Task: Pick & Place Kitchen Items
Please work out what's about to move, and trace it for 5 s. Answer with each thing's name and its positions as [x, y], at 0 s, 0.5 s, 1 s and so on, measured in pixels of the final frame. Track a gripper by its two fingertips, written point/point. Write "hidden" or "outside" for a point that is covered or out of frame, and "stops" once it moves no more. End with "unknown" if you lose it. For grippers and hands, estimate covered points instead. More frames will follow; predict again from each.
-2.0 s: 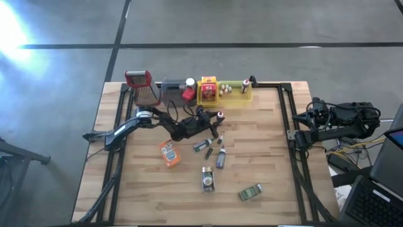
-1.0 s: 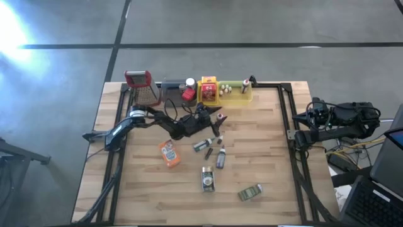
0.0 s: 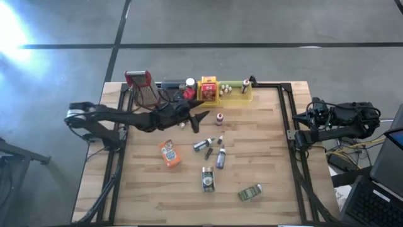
robot's left gripper: [204, 102]/[210, 111] [194, 106]/[199, 114] [191, 120]/[196, 127] [199, 126]/[202, 135] [205, 137]/[209, 147] [202, 134]/[206, 143] [204, 138]/[209, 146] [204, 146]/[209, 153] [205, 148]/[211, 153] stops

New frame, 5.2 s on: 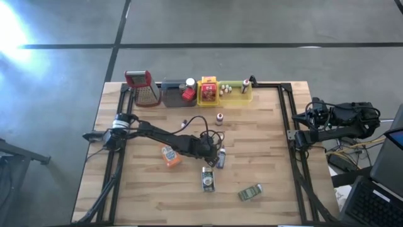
small dark green dropper bottle: hidden hidden hidden hidden hidden hidden hidden hidden [219, 134] [217, 139] [217, 143]
robot's left gripper: [206, 148]/[212, 153] [206, 149]/[210, 153] [207, 150]/[210, 152] [209, 149]/[212, 152] [210, 144]/[213, 147] [209, 141]/[212, 145] [211, 138]/[213, 141] [212, 134]/[215, 137] [219, 133]/[220, 137] [217, 137]/[217, 142] [218, 143]/[217, 147]
robot's right gripper: [291, 118]/[291, 118] [291, 118]/[291, 118] [291, 118]/[291, 118] [291, 118]/[291, 118] [291, 118]/[291, 118] [291, 118]/[291, 118] [293, 107]/[293, 107] [289, 104]/[289, 104] [261, 124]/[261, 124] [248, 140]/[248, 140] [246, 132]/[246, 132]

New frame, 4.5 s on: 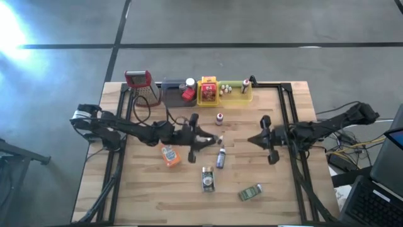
small dark green dropper bottle: [217, 139] [217, 143] [218, 139] [219, 137] [219, 139] [218, 141] [217, 142] [217, 142] [217, 143] [220, 144] [225, 145]
robot's left gripper: [217, 137]/[217, 142] [218, 143]/[217, 147] [220, 140]/[219, 139] [225, 138]/[223, 136] [223, 144]/[221, 141] [222, 147]/[220, 144] [222, 146]/[220, 143] [222, 146]/[220, 143] [221, 146]/[220, 143] [222, 147]/[220, 145] [221, 147]/[217, 148]
robot's right gripper: [248, 140]/[248, 140] [246, 132]/[246, 132] [241, 130]/[241, 130] [232, 126]/[232, 126] [227, 130]/[227, 126] [220, 136]/[219, 130] [217, 141]/[216, 136] [216, 141]/[216, 138] [215, 141]/[215, 139] [216, 141]/[216, 140] [226, 138]/[226, 137]

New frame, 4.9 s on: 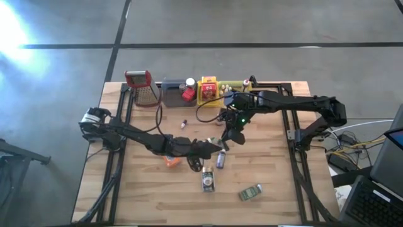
robot's left gripper: [222, 149]/[218, 148] [208, 134]/[208, 143] [194, 119]/[197, 127] [184, 106]/[189, 112] [185, 101]/[191, 107] stops
robot's right gripper: [223, 140]/[222, 139] [234, 112]/[235, 111] [232, 85]/[233, 84] [237, 78]/[238, 77] [239, 78]/[240, 77] [237, 78]/[238, 77] [234, 80]/[235, 79] [234, 82]/[235, 81] [234, 83]/[235, 82] [231, 90]/[232, 88] [229, 91]/[230, 90]

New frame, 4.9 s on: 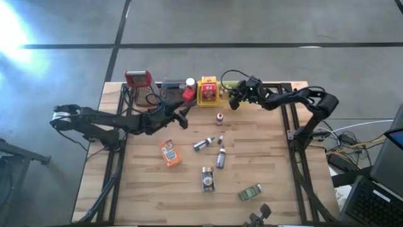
robot's right gripper: [230, 91]/[231, 90] [228, 91]/[229, 90] [228, 93]/[230, 90] [229, 87]/[232, 83] [234, 81]/[237, 76] [244, 93]/[245, 88] [245, 116]/[245, 113] [240, 135]/[240, 135] [239, 151]/[239, 151] [234, 147]/[235, 142] [224, 145]/[231, 141]

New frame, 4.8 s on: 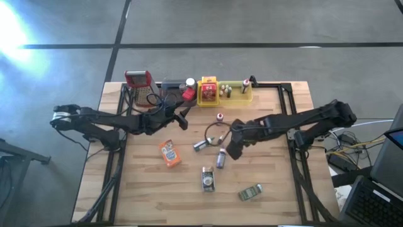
purple-blue food coloring bottle with white collar: [221, 158] [221, 158] [221, 158] [221, 158] [222, 158] [226, 158] [236, 156] [238, 146] [239, 136] [241, 127] [241, 127]
robot's right gripper: [230, 145]/[234, 140] [222, 152]/[232, 149] [219, 153]/[232, 152] [219, 148]/[230, 147] [218, 157]/[227, 156] [223, 159]/[229, 157] [234, 153]/[239, 150] [236, 122]/[241, 120] [241, 120]/[246, 118] [237, 122]/[242, 120] [237, 123]/[242, 120]

